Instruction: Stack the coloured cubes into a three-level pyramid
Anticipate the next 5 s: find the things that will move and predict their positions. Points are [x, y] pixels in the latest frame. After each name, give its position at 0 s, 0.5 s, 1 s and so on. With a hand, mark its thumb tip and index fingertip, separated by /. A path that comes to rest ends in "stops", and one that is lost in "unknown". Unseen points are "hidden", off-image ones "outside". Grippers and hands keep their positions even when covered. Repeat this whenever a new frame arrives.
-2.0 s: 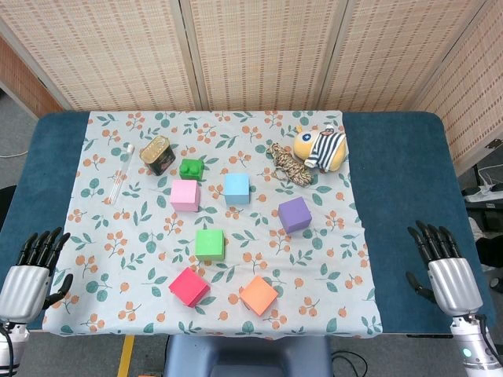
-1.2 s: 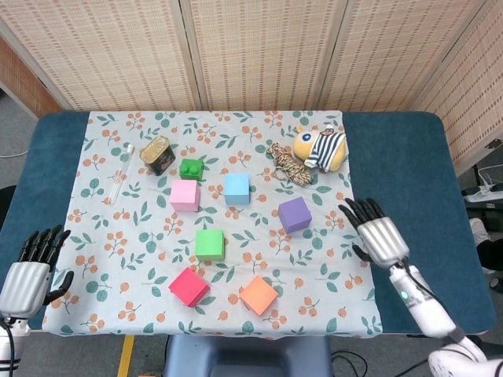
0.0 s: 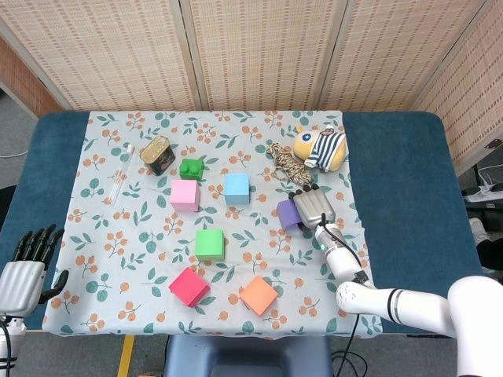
purple cube: [292, 214] [274, 220] [248, 233] [240, 237] [237, 240] stops
left robot hand: [66, 271]/[63, 230] [65, 273]/[63, 232] [65, 275]/[62, 233] [66, 274]/[64, 232] [67, 275]/[64, 233] [68, 276]/[66, 233] [68, 276]/[66, 233] [69, 276]/[67, 234] [70, 275]/[69, 234] [72, 275]/[73, 234] [74, 276]/[75, 235]
right robot hand: [299, 225]/[289, 196] [283, 233]/[275, 200] [256, 245]/[248, 211] [246, 250]/[237, 214] [244, 253]/[235, 218] [242, 254]/[233, 220] [242, 255]/[232, 219] [245, 259]/[229, 218] [256, 273]/[231, 232] [274, 298]/[240, 264] [266, 307]/[233, 279]

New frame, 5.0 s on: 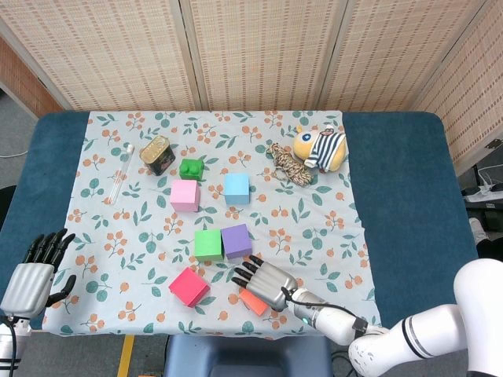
orange cube: [259, 295] [257, 285] [278, 243] [271, 232] [265, 234] [261, 236] stops
right robot hand: [266, 307]/[233, 279] [270, 295]/[244, 267] [290, 255]/[275, 222] [280, 245]/[268, 212] [272, 248]/[261, 213] [268, 250]/[257, 214] [267, 251]/[256, 215] [266, 251]/[254, 210] [269, 250]/[255, 205] [297, 261]/[284, 224] [289, 270]/[276, 234]

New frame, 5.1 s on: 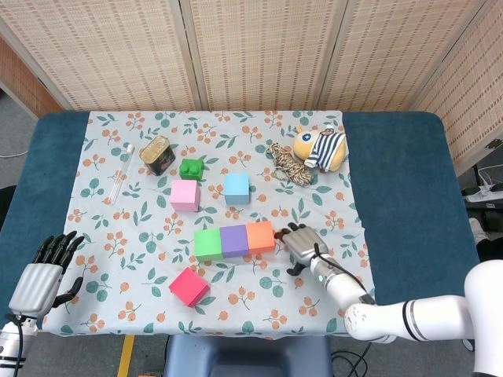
pink cube: [185, 196] [185, 196] [185, 196] [185, 196] [185, 196] [185, 196] [189, 196] [200, 209] [207, 227] [216, 235] [218, 233]
left robot hand: [81, 277]/[83, 237] [82, 277]/[85, 236] [117, 258]/[123, 218] [173, 230]/[186, 194] [177, 210]/[187, 177] [182, 208]/[191, 175] [187, 208]/[196, 172] [196, 223]/[208, 184] [201, 241]/[215, 200] [210, 250]/[227, 210] [213, 247]/[229, 208]
right robot hand: [288, 271]/[275, 236] [292, 270]/[278, 233] [335, 266]/[324, 222] [401, 275]/[404, 226] [397, 276]/[399, 227] [396, 275]/[398, 226] [394, 277]/[396, 228] [392, 281]/[392, 232] [390, 285]/[389, 236] stops

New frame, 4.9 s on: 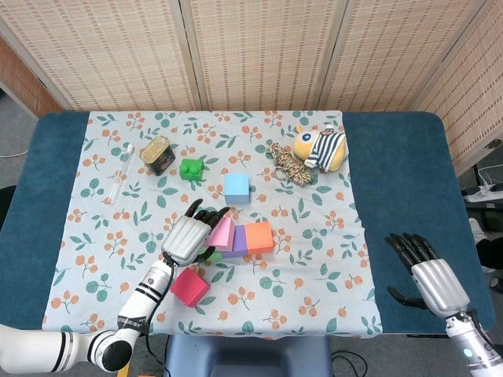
left robot hand: [213, 247]/[229, 208] [214, 247]/[230, 209] [213, 248]/[229, 209] [215, 250]/[231, 211] [215, 250]/[232, 212] [216, 249]/[233, 211] [217, 251]/[235, 213] [218, 251]/[236, 213] [210, 254]/[229, 213] [142, 251]/[148, 209] [107, 255]/[108, 214]
right robot hand: [388, 287]/[386, 238] [387, 287]/[384, 239] [387, 287]/[384, 238] [387, 287]/[384, 239] [387, 287]/[384, 239] [387, 287]/[384, 240] [387, 287]/[384, 240] [387, 287]/[384, 240] [389, 287]/[385, 239] [378, 269]/[373, 221] [327, 211]/[318, 167]

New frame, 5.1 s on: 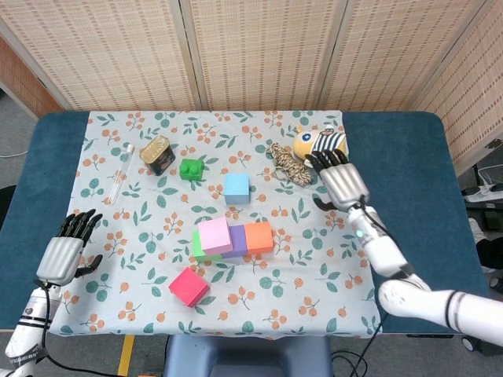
light blue cube: [237, 189] [237, 189] [237, 189] [237, 189] [235, 186] [238, 183] [265, 194] [276, 219] [260, 228] [247, 230] [243, 232]
right robot hand: [315, 199]/[306, 156] [257, 200]/[249, 159] [241, 202]/[234, 166] [239, 201]/[234, 168] [238, 197]/[233, 167] [242, 195]/[235, 165] [272, 207]/[259, 175] [283, 231]/[270, 199] [266, 240]/[253, 209] [254, 242]/[241, 211] [250, 243]/[237, 212]

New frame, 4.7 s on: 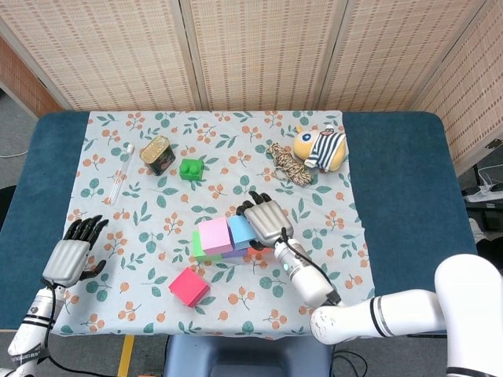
left robot hand: [105, 261]/[108, 221] [105, 261]/[108, 221] [105, 262]/[109, 221] [105, 262]/[109, 221] [105, 262]/[108, 221] [106, 261]/[109, 220] [115, 270]/[120, 229] [135, 295]/[149, 256] [159, 314]/[182, 280] [181, 314]/[210, 284] [185, 305]/[214, 277]
right robot hand: [251, 242]/[237, 211] [249, 243]/[237, 213] [249, 243]/[237, 213] [248, 242]/[235, 210] [249, 244]/[233, 209] [249, 241]/[228, 202] [265, 242]/[241, 199] [308, 246]/[288, 200] [339, 245]/[326, 197] [344, 246]/[330, 198] [348, 247]/[335, 199]

